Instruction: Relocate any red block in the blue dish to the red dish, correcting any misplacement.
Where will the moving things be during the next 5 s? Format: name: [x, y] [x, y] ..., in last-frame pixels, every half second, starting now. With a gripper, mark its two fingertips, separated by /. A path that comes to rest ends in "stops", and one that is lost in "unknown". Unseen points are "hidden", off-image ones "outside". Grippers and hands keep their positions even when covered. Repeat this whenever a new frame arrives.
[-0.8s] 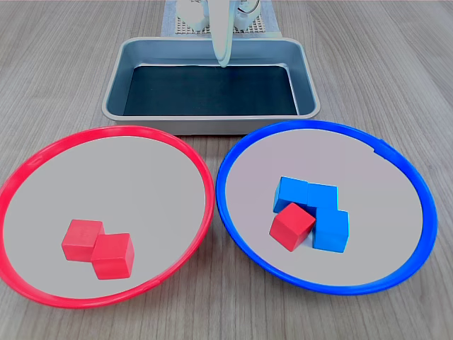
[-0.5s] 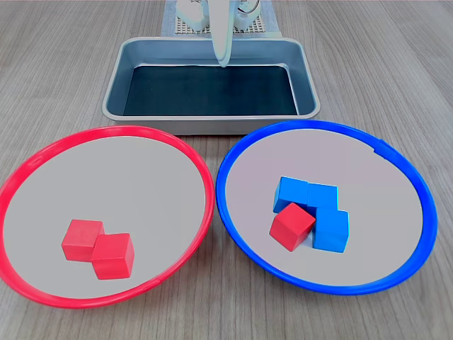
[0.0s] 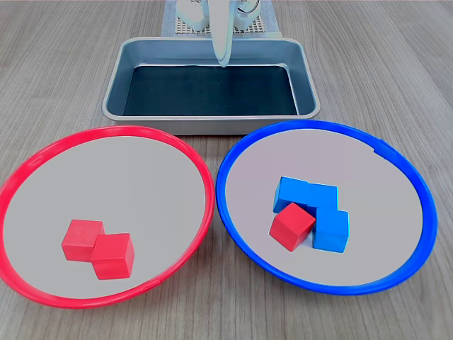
white robot gripper: [224, 65]/[221, 59] [224, 65]/[221, 59] [224, 65]/[221, 59] [224, 65]/[221, 59] [224, 65]/[221, 59] outside outside [198, 137]/[227, 144] [234, 185]/[275, 199] [255, 208]/[298, 224] [263, 218]/[306, 235]

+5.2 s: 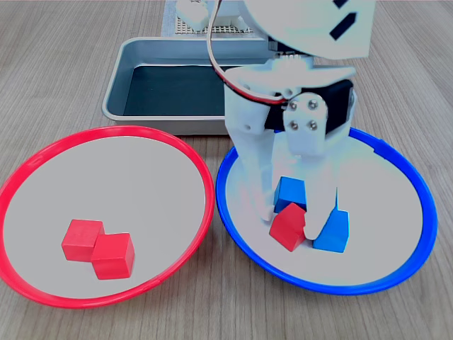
red cube: [292, 227] [286, 222] [290, 192] [233, 146] [145, 156] [114, 188] [129, 206] [126, 217] stops
white robot gripper: [266, 219]/[311, 238] [266, 220]/[303, 239] [272, 191]/[308, 211] [217, 147]/[252, 166] [134, 154]/[157, 175] [107, 184]/[121, 209] [122, 198]/[138, 225] [118, 179]/[139, 206] [136, 88]/[141, 91] [228, 42]/[228, 33] [235, 55]/[234, 47]

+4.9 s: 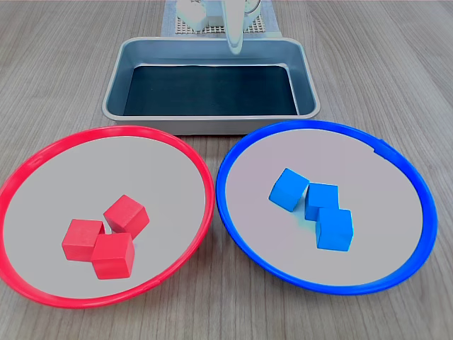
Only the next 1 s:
white robot gripper: [236, 53]/[235, 45] [234, 63]/[232, 57] [232, 65]/[231, 59]

